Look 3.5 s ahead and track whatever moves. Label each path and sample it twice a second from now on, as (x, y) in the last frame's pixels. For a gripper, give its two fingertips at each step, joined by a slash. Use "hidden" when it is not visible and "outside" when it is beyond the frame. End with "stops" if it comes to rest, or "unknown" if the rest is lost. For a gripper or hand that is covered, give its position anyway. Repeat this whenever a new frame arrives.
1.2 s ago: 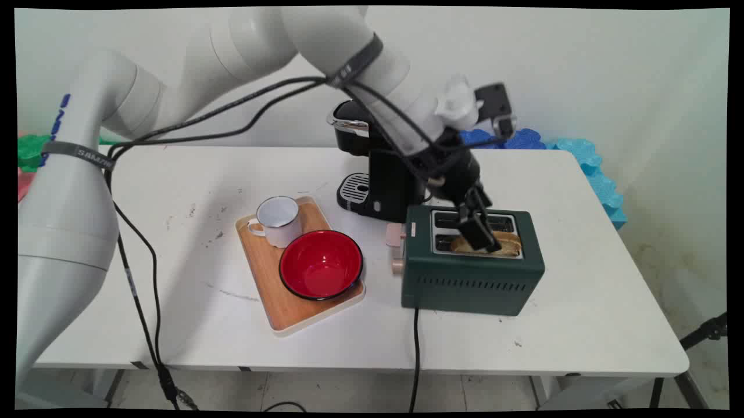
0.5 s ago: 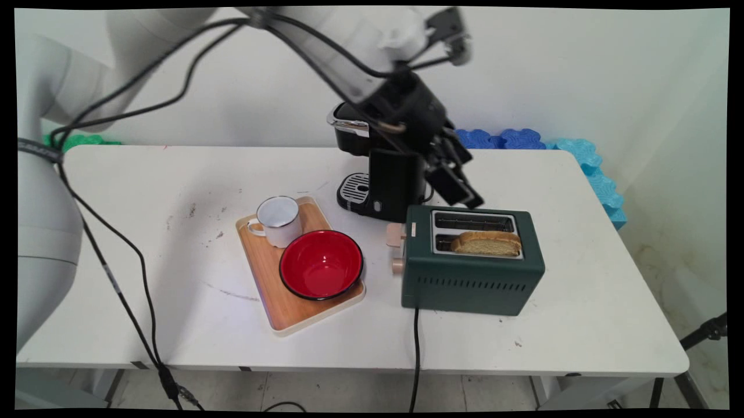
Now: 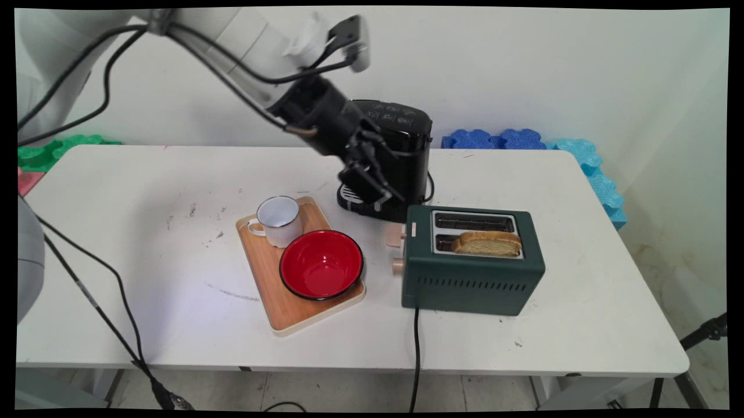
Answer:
beige toaster lever: (394, 235) (394, 235) (394, 235) (394, 235) (395, 241) (395, 247) (395, 252) (395, 254)
black robot gripper: (378, 207)/(401, 201) (377, 214)/(392, 209) (377, 222)/(382, 217) (386, 228)/(392, 224) (390, 236)/(396, 231) (392, 242)/(398, 238) (392, 246)/(397, 243) (391, 251)/(396, 246)

